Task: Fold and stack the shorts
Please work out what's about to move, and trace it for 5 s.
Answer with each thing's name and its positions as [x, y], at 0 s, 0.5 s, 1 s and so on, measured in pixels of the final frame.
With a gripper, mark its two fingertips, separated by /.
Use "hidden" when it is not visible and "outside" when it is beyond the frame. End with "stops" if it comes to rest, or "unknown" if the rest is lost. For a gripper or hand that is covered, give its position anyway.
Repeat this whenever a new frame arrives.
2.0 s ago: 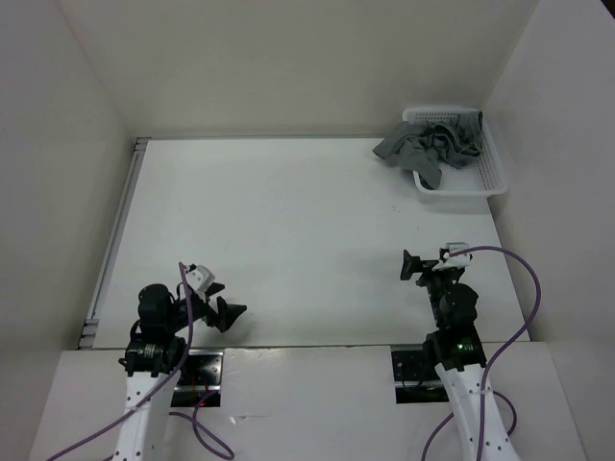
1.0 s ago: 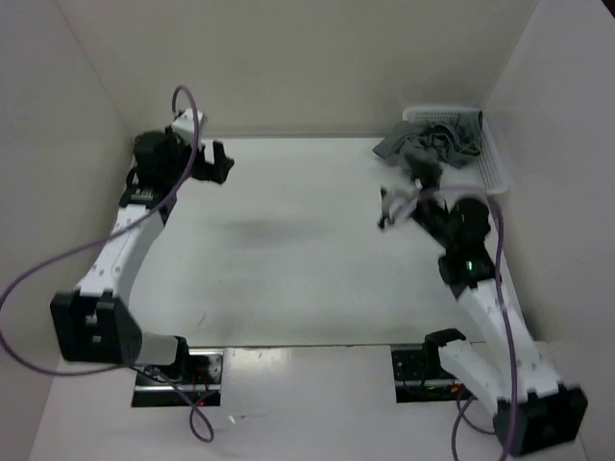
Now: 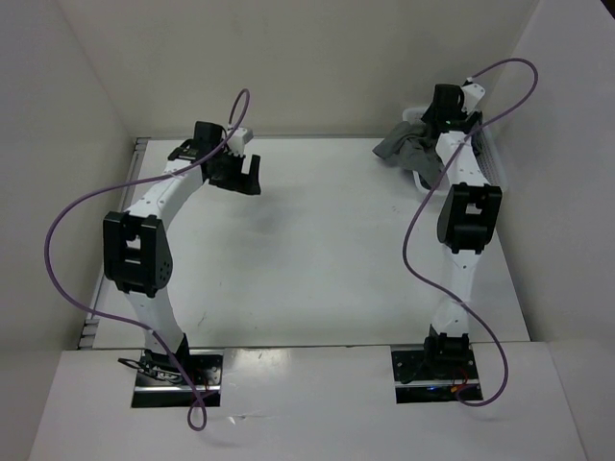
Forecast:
grey shorts: [430, 146] [430, 146] [430, 145] [428, 143] [404, 147] [339, 166] [275, 185] [275, 185] [275, 185] [274, 184] [247, 120]
robot's left gripper: [235, 186]/[260, 192] [234, 193]/[258, 199] [232, 194]/[258, 200] [231, 193]/[257, 199] [230, 178]/[256, 186] [209, 167]/[237, 174] [195, 199]/[224, 204] [185, 182]/[211, 181] [201, 190]/[224, 189] [218, 189]/[218, 189] [167, 102]/[167, 102]
robot's right gripper: [437, 119]/[457, 133] [442, 133]/[460, 146] [448, 142]/[448, 142] [427, 119]/[427, 119] [424, 58]/[424, 58] outside [326, 171]/[353, 165] [319, 167]/[334, 167] [315, 175]/[330, 176] [315, 177]/[315, 177] [316, 101]/[316, 101]

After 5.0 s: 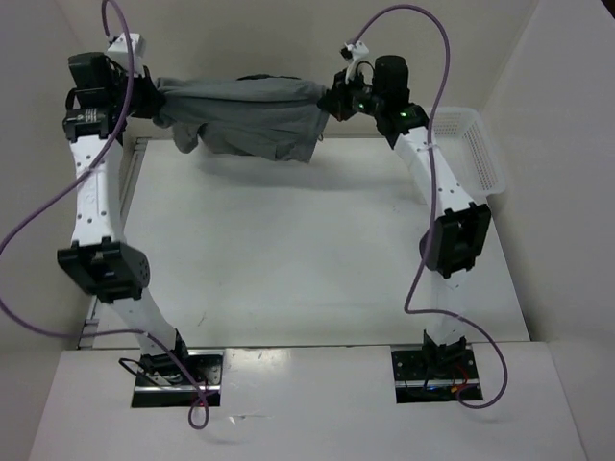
grey shorts: [245, 116] [261, 220] [261, 220] [261, 220] [261, 218] [260, 217] [247, 200] [263, 180] [278, 215] stops
robot's left gripper: [165, 100]/[165, 100] [191, 246]/[211, 243] [185, 233]/[204, 230] [182, 229]/[200, 227] [197, 232]/[197, 232] [196, 211]/[196, 211] [175, 148]/[175, 148] [183, 206]/[194, 205] [186, 240]/[202, 235] [198, 228]/[209, 226] [205, 229]/[214, 227]
robot's right gripper: [317, 104]/[317, 104] [343, 260]/[353, 237] [352, 233]/[367, 221] [338, 225]/[354, 221] [333, 230]/[345, 227] [328, 228]/[338, 229] [311, 150]/[311, 150] [329, 186]/[329, 186] [341, 246]/[341, 246] stops

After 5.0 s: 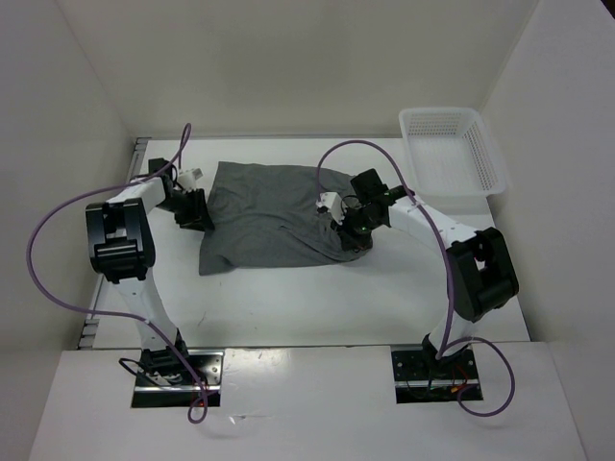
grey shorts: [278, 216] [279, 215] [274, 172] [285, 200] [293, 235] [291, 239] [290, 241] [290, 241] [290, 239] [289, 234] [286, 230]
robot's left gripper: [205, 229]/[214, 227] [211, 217]/[211, 217] [155, 96]/[155, 96] [188, 232]/[188, 232] [196, 292]/[199, 292] [187, 247]/[201, 247] [203, 238]/[219, 239] [220, 244]/[226, 245] [227, 229]/[227, 229] [225, 226]/[225, 226] [212, 207]/[212, 207]
robot's right gripper: [343, 249]/[343, 249] [341, 234]/[341, 234] [346, 104]/[346, 104] [363, 224]/[363, 224] [371, 290]/[372, 271] [374, 265]/[377, 235] [349, 265]/[355, 244] [350, 267]/[361, 253] [364, 274]/[374, 264] [354, 281]/[355, 280] [359, 295]/[359, 295]

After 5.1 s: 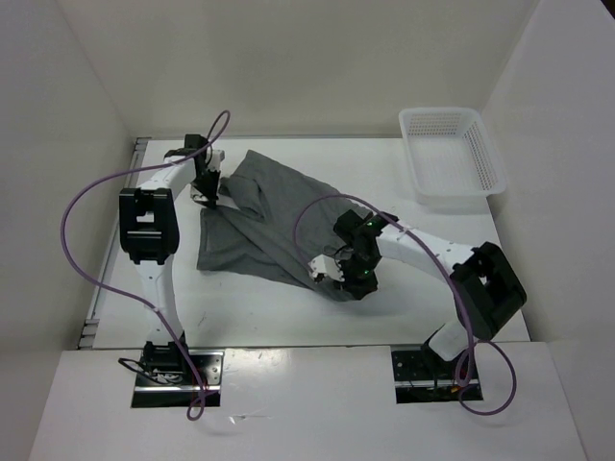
robot's left gripper: [211, 207]/[214, 207] [192, 199]/[212, 200] [196, 260]/[215, 259] [198, 269]/[214, 269] [202, 273]/[202, 273] [181, 282]/[202, 283] [192, 231]/[210, 230] [198, 233]/[213, 233] [200, 223]/[216, 224] [206, 230]/[213, 231] [210, 225]/[210, 225]
robot's right gripper: [358, 298]/[358, 298] [371, 249]/[378, 229] [347, 207]/[365, 199] [349, 211]/[367, 204] [362, 205]/[362, 205] [354, 177]/[373, 172] [354, 190]/[367, 181] [355, 247]/[367, 237] [354, 245]/[366, 236] [353, 246]/[364, 237] [352, 259]/[360, 247]

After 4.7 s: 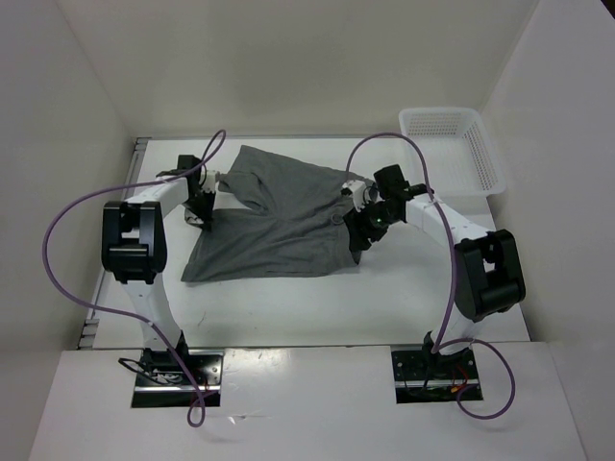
robot's left gripper: [210, 230]/[210, 230] [209, 223]/[211, 223] [211, 225]/[212, 225] [205, 205]/[205, 205] [196, 219]/[216, 220] [196, 262]/[215, 263] [190, 272]/[211, 276] [201, 187]/[223, 190] [219, 186]/[239, 188] [218, 167]/[241, 170] [232, 186]/[236, 186]
robot's right gripper: [350, 249]/[360, 239] [352, 271]/[359, 258] [344, 261]/[344, 261] [357, 277]/[357, 277] [355, 268]/[361, 254] [345, 212]/[346, 211] [353, 204]/[353, 204] [339, 181]/[343, 179] [351, 171]/[358, 168] [354, 180]/[369, 173] [361, 193]/[372, 186]

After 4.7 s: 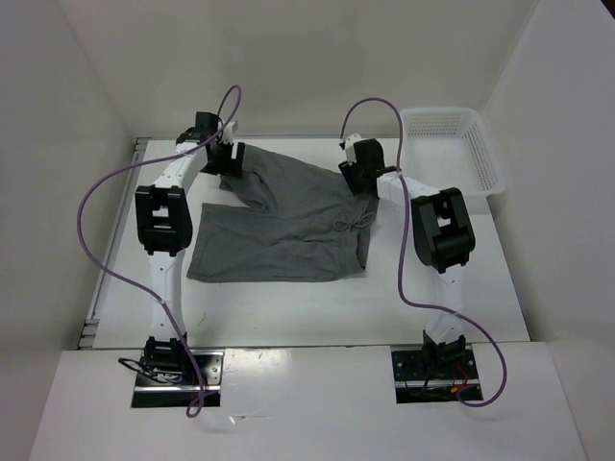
grey shorts: [284, 222] [284, 228] [284, 233] [280, 237] [281, 226] [283, 215] [285, 215] [290, 232] [292, 247] [291, 252] [291, 252]
robot's left gripper: [219, 174]/[241, 176] [230, 197]/[231, 197] [209, 169]/[236, 173] [220, 171]/[243, 174] [235, 178]/[250, 179] [241, 162]/[241, 162] [220, 128]/[220, 128] [223, 164]/[223, 164] [218, 233]/[221, 233] [200, 255]/[219, 257] [206, 249]/[223, 248]
robot's right gripper: [356, 185]/[371, 177] [365, 191]/[367, 190] [351, 193]/[351, 192] [347, 198]/[347, 198] [347, 199]/[348, 199] [353, 190]/[353, 189] [357, 165]/[358, 164] [357, 188]/[358, 188] [352, 231]/[353, 223] [369, 213]/[387, 201] [371, 219]/[385, 221]

